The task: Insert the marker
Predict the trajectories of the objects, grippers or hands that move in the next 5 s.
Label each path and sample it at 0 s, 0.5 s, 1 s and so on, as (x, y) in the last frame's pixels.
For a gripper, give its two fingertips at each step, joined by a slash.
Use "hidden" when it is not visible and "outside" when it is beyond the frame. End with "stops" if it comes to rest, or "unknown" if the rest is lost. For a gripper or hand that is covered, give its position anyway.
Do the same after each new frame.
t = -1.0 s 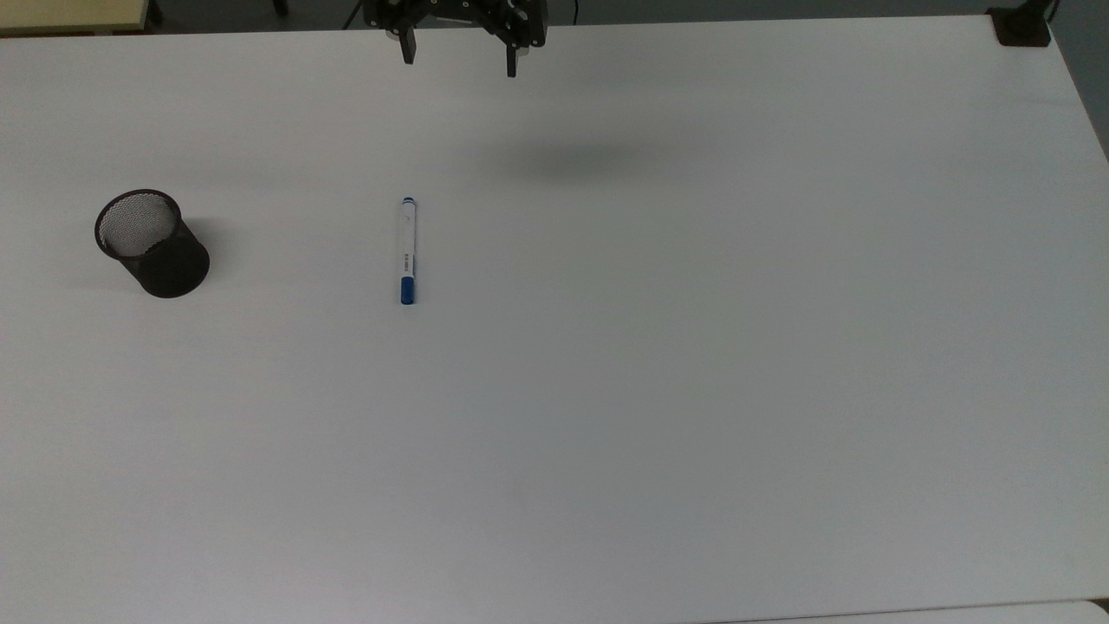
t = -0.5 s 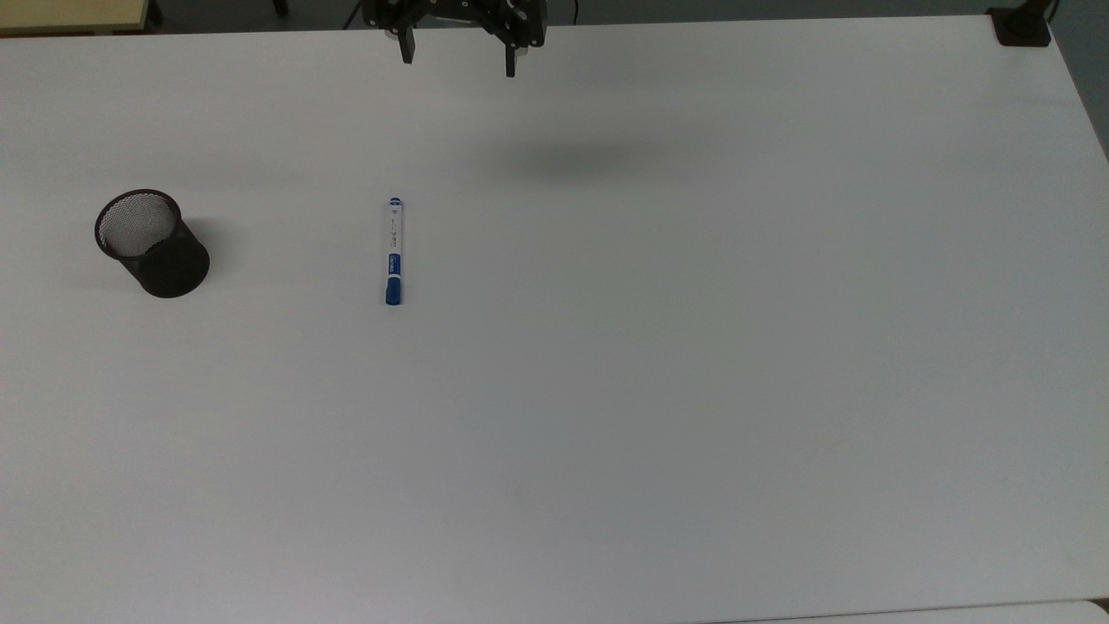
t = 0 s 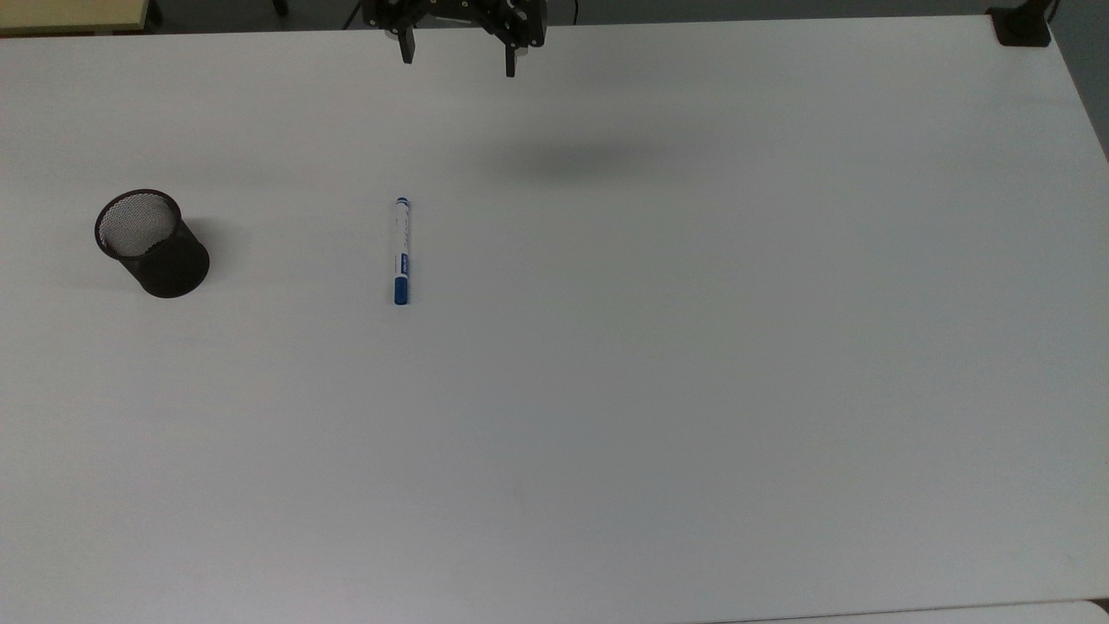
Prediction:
white marker with blue cap: (402, 251) (396, 251) (393, 251) (397, 251) (396, 251) (392, 252) (378, 254) (339, 255) (222, 244) (124, 242) (101, 253)
gripper: (414, 57)/(507, 69) (406, 57)/(499, 71) (400, 102)/(491, 113) (357, 182)/(442, 192) (340, 270)/(396, 278) (351, 287)/(400, 292) (373, 294)/(386, 295) (327, 298)/(341, 300) (175, 280)/(191, 285) (44, 255)/(60, 262) (59, 274)/(73, 280)

